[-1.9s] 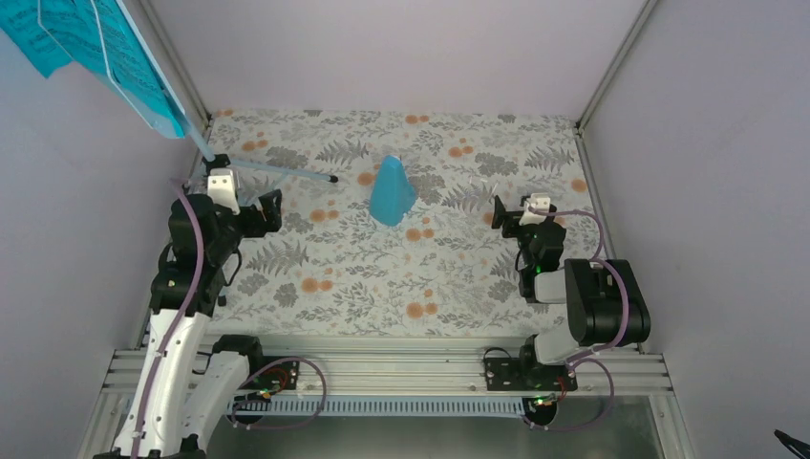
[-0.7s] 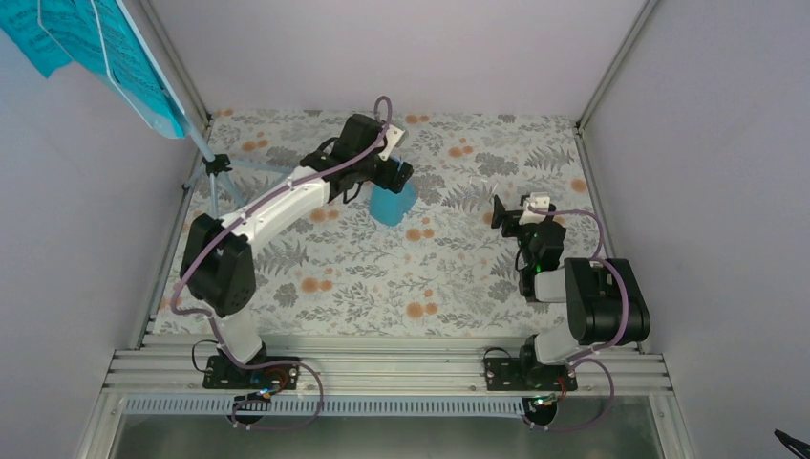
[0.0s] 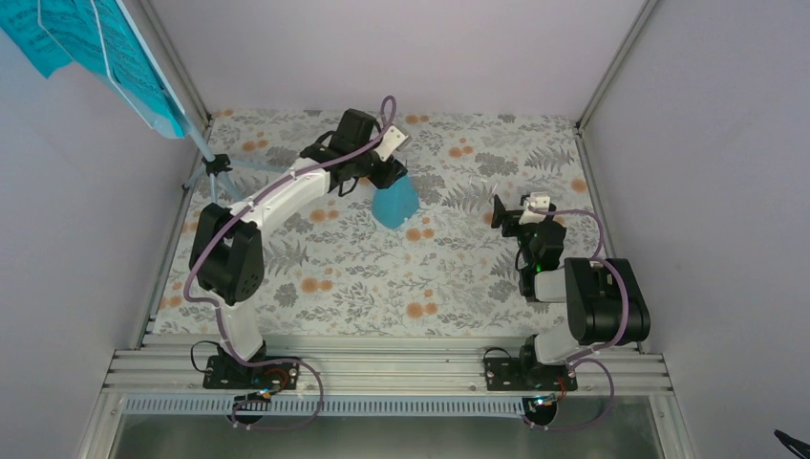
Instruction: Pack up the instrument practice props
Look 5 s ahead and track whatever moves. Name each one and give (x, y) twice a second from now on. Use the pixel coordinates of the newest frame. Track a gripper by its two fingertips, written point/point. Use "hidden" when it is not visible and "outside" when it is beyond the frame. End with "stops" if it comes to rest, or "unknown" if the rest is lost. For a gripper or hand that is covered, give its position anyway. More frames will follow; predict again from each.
blue metronome: (395, 197) (396, 236) (397, 257) (397, 257) (397, 257) (397, 257) (396, 257) (395, 256) (394, 260) stops
robot's left gripper: (394, 161)/(406, 173) (398, 200)/(405, 215) (394, 205)/(409, 240) (334, 190)/(368, 208) (333, 255)/(359, 258) (351, 269)/(369, 269) (354, 270)/(368, 269) (357, 270)/(369, 269) (360, 262)/(371, 262) (362, 235)/(376, 237) (347, 279)/(361, 283)
robot's right gripper: (498, 196)/(536, 194) (498, 196)/(535, 194) (498, 196)/(535, 194) (497, 195)/(535, 193) (504, 158)/(536, 165) (441, 254)/(453, 257) (420, 271)/(429, 273) (423, 257)/(432, 259) (417, 265)/(426, 266) (419, 271)/(439, 272) (413, 237)/(430, 241)

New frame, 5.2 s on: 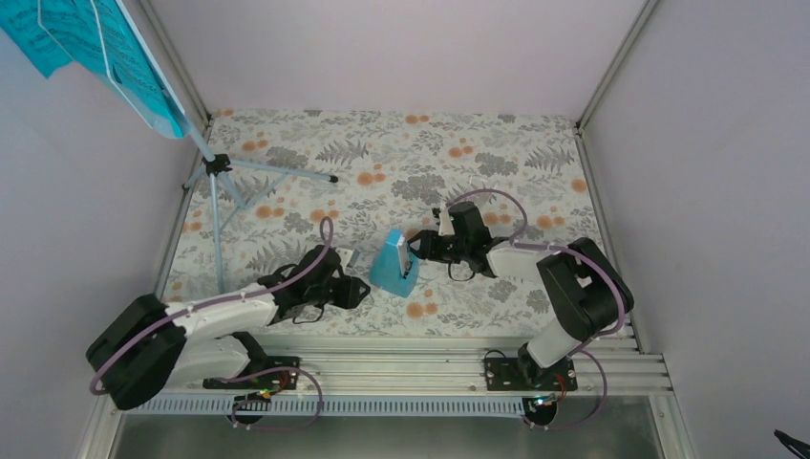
blue metronome: (394, 264) (392, 272) (390, 280) stops
robot's left gripper: (355, 286)/(369, 290) (360, 273)/(375, 276) (365, 232)/(385, 239) (334, 150)/(371, 164) (309, 146)/(350, 164) (309, 151)/(349, 168) (312, 151)/(351, 169) stops
robot's right gripper: (406, 245)/(419, 248) (412, 266)/(423, 267) (411, 280)/(425, 279) (412, 255)/(436, 234) (377, 264)/(393, 226) (379, 280)/(395, 242) (382, 278)/(402, 242) (382, 272)/(403, 240) (386, 270)/(402, 245) (388, 275)/(403, 252) (388, 273)/(401, 253)

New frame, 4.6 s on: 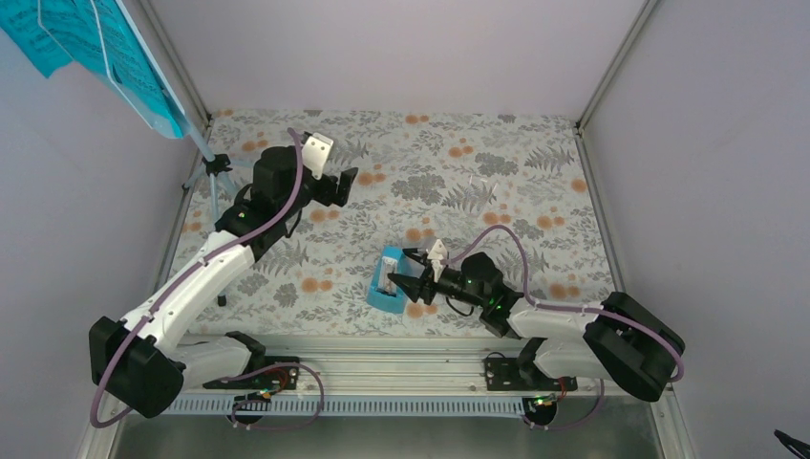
robot's left gripper: (317, 150)/(356, 170) (318, 151)/(357, 171) (319, 151)/(358, 171) (322, 152)/(360, 172) (322, 152)/(361, 173) (321, 150)/(360, 173) (352, 205)/(378, 234) (369, 242)/(393, 270) (377, 248)/(391, 264) (376, 248)/(391, 266) (361, 270)/(381, 287)
robot's right gripper: (388, 275)/(403, 252) (387, 271)/(399, 252) (384, 268)/(396, 250) (382, 262)/(395, 246) (378, 257)/(395, 240) (393, 252)/(419, 223) (436, 227)/(468, 213) (436, 232)/(466, 219) (437, 233)/(466, 219) (438, 232)/(467, 218) (423, 273)/(444, 262)

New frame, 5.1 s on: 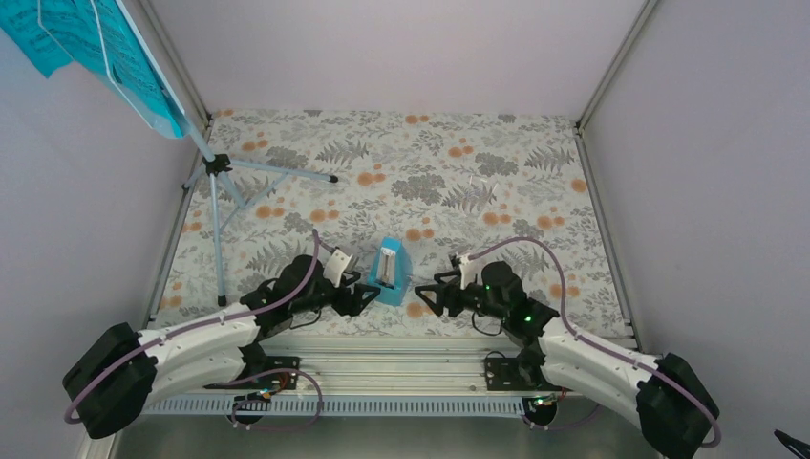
blue metronome: (389, 273) (391, 273) (387, 258) stops
clear plastic metronome cover: (481, 199) (481, 199) (481, 199) (481, 199) (481, 199) (480, 200) (475, 206) (466, 225) (462, 240) (448, 237) (445, 234)
robot's left gripper: (360, 275)/(379, 290) (369, 277)/(383, 287) (370, 277)/(383, 285) (353, 251)/(380, 263) (301, 155)/(341, 164) (269, 152)/(315, 164) (270, 153)/(315, 165) (270, 154)/(315, 166) (273, 155)/(317, 168) (279, 157)/(322, 172) (279, 157)/(323, 172)
robot's right gripper: (416, 289)/(434, 278) (402, 293)/(417, 284) (393, 263)/(406, 257) (407, 245)/(425, 239) (485, 182)/(506, 187) (477, 203)/(493, 208) (475, 211)/(484, 213) (471, 232)/(473, 232) (468, 248)/(470, 248) (441, 238)/(476, 239) (443, 241)/(475, 238)

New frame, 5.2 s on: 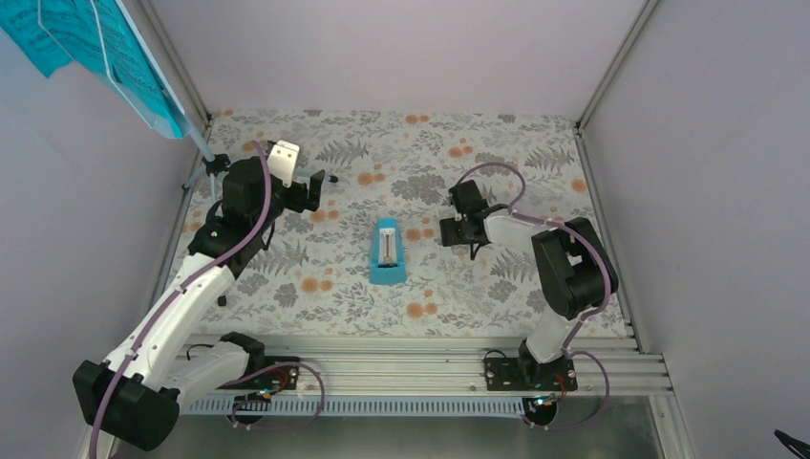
clear plastic metronome cover: (444, 233) (446, 231) (429, 224) (406, 249) (394, 280) (392, 290) (394, 293) (395, 295) (396, 293) (401, 286) (408, 226)
robot's left gripper: (279, 157)/(323, 172) (279, 157)/(323, 172) (277, 156)/(321, 171) (305, 159)/(340, 183) (346, 240)/(351, 262) (367, 276)/(368, 287) (368, 286)/(369, 291) (367, 291)/(368, 295) (367, 296)/(368, 297) (372, 285)/(372, 285) (381, 228)/(381, 228)
robot's right gripper: (445, 235)/(470, 232) (449, 236)/(470, 234) (437, 210)/(457, 206) (397, 264)/(404, 252) (395, 301)/(401, 291) (392, 307)/(397, 296) (391, 307)/(397, 297) (391, 308)/(396, 298) (391, 310)/(395, 300) (393, 286)/(407, 265) (446, 177)/(471, 167)

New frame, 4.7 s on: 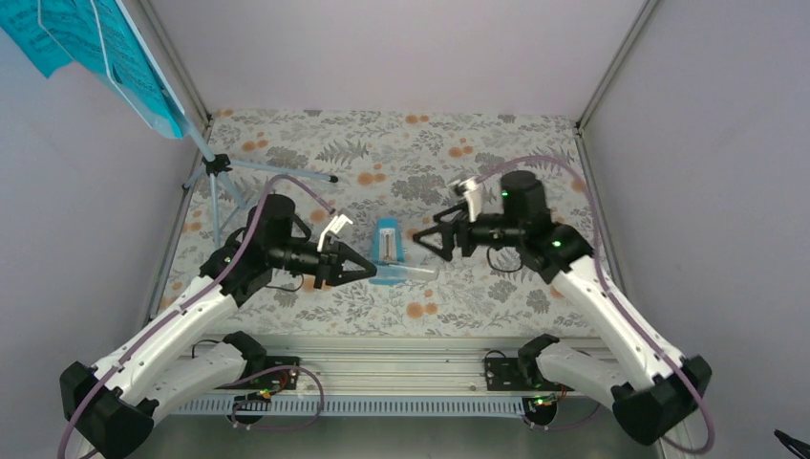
clear plastic metronome cover: (406, 271) (409, 197) (404, 170) (399, 166) (398, 164) (406, 161) (438, 182) (466, 211) (468, 215) (467, 219) (457, 233)
robot's left gripper: (375, 271)/(375, 271) (379, 199)/(379, 199) (372, 185)/(372, 185) (369, 184)/(368, 185) (367, 184)/(367, 184) (367, 183)/(367, 186) (364, 184)/(382, 198) (385, 210)/(409, 227) (388, 216)/(406, 228) (385, 208)/(401, 216) (384, 204)/(411, 215)
robot's right gripper: (414, 238)/(433, 219) (442, 175)/(460, 166) (410, 176)/(418, 161) (394, 166)/(400, 155) (394, 159)/(400, 150) (394, 158)/(399, 149) (429, 179)/(445, 171) (446, 212)/(466, 206) (447, 217)/(467, 212) (446, 220)/(466, 216) (439, 234)/(458, 228)

